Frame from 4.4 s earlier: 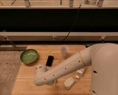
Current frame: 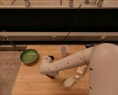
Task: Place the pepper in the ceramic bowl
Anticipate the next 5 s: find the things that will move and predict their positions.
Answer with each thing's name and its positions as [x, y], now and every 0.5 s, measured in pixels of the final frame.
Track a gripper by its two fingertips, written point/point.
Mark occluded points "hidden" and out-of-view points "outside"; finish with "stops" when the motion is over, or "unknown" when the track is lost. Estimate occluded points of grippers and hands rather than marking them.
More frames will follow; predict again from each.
dark red pepper: [50, 76] [50, 76] [50, 76] [50, 76] [56, 77] [57, 77] [57, 77] [57, 77] [56, 77] [56, 78] [55, 78]
robot's right gripper: [63, 77]/[51, 76] [63, 77]/[51, 76] [63, 77]/[51, 76] [63, 77]/[51, 76] [62, 76]/[48, 74] [59, 76]/[45, 74] [62, 77]/[49, 74] [64, 78]/[52, 74] [64, 80]/[53, 75] [61, 79]/[55, 77] [58, 78]/[57, 78]

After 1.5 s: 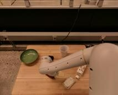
dark red pepper: [50, 76] [56, 77] [57, 77] [57, 77] [57, 77] [56, 77] [56, 78] [55, 78] [51, 77] [45, 70] [41, 64]
robot's right gripper: [63, 77]/[51, 76] [62, 76]/[48, 74] [59, 76]/[45, 74] [62, 77]/[49, 74] [64, 78]/[52, 74] [64, 80]/[53, 75] [61, 79]/[55, 77] [58, 78]/[57, 78] [52, 74]/[51, 74] [46, 69]/[45, 69] [42, 62]/[41, 62]

